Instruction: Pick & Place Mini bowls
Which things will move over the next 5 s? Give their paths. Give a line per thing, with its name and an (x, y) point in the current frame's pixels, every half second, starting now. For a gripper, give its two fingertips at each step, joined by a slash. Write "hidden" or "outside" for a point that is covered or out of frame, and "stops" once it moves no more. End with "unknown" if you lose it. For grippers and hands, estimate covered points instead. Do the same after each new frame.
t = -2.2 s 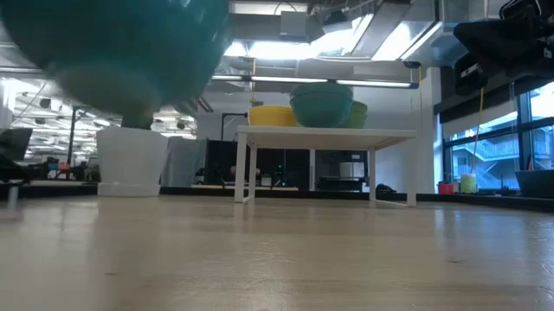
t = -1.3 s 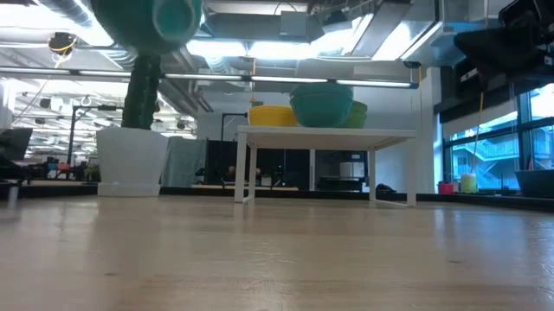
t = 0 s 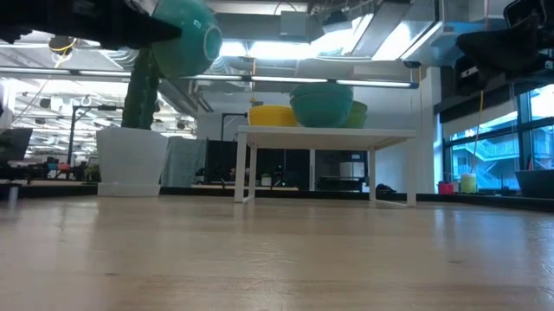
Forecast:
small teal bowl: (185, 36) (192, 27) (211, 16) (255, 2) (300, 31) (319, 67) (322, 74) (323, 76) (324, 79) (323, 83) (321, 84)
robot's left gripper: (182, 31)/(181, 31) (191, 21)/(191, 21) (216, 12)/(216, 11) outside (300, 32)/(300, 33) (314, 74)/(314, 75) (312, 83)/(312, 83) (312, 84)/(312, 84) (314, 85)/(311, 86) (312, 85)/(307, 88) (308, 82)/(302, 86)
robot's right gripper: (460, 43)/(458, 44) (454, 48)/(452, 49) (446, 53)/(445, 53) (446, 52)/(445, 53) (446, 53)/(445, 54) stops

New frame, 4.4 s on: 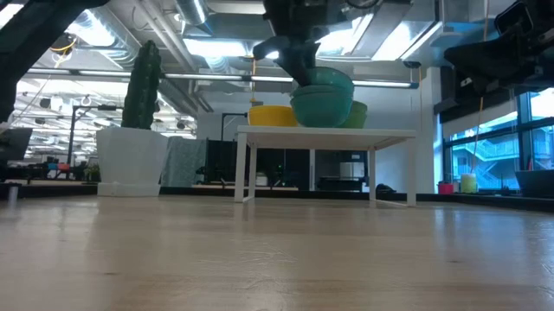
robot's left gripper: (312, 85)/(307, 88) (307, 84)/(302, 87) (314, 62)/(309, 66) (314, 48)/(311, 50) outside outside (183, 41)/(183, 41) (181, 42)/(181, 42) (181, 15)/(181, 15) (150, 30)/(150, 30) (157, 62)/(157, 62)
robot's right gripper: (447, 57)/(446, 57) (447, 57)/(446, 58) (447, 59)/(446, 60) (448, 69)/(447, 69) (454, 55)/(453, 56) (450, 45)/(449, 46) (454, 8)/(453, 9) (463, 18)/(462, 19) (440, 42)/(439, 43) (432, 63)/(431, 64) (434, 62)/(433, 63)

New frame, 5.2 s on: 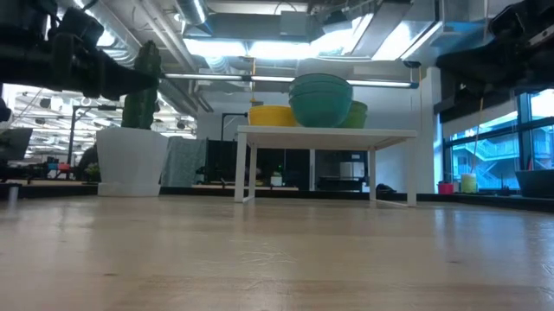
robot's right gripper: (437, 64)/(436, 65) (446, 63)/(446, 63) (442, 74)/(442, 74) (453, 69)/(450, 71) stops

